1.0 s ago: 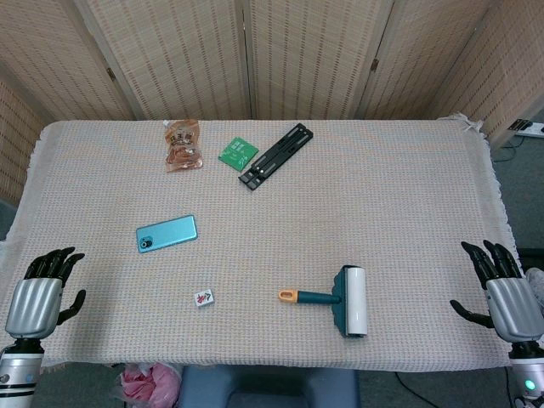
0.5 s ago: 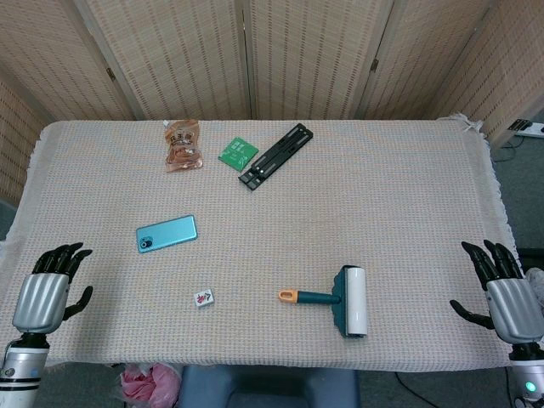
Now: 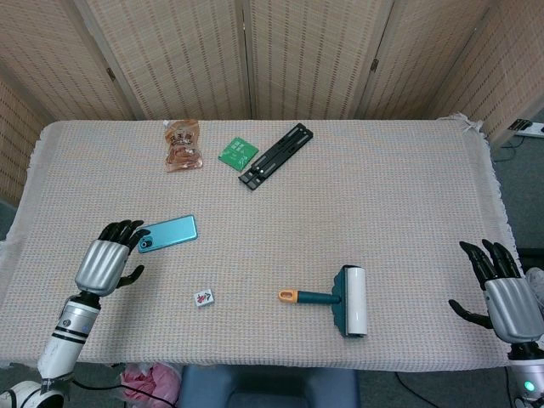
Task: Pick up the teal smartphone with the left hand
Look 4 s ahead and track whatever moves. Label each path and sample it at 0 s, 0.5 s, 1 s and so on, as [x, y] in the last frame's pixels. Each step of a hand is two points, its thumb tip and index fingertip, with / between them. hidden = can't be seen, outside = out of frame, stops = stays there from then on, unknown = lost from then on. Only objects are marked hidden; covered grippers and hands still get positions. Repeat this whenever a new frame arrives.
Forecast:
left robot hand: [142, 267]/[150, 231] [162, 255]/[171, 222] [164, 253]/[168, 221] [167, 254]/[171, 221] [169, 252]/[172, 220] [166, 247]/[168, 217] [165, 246]/[168, 217] [160, 241]/[163, 223] [147, 232]/[153, 218]
right robot hand: [450, 301]/[461, 242] [453, 301]/[464, 242] [452, 299]/[464, 241] [455, 300]/[466, 242] [456, 301]/[469, 242] [458, 302]/[471, 243] [460, 303]/[473, 244] stops

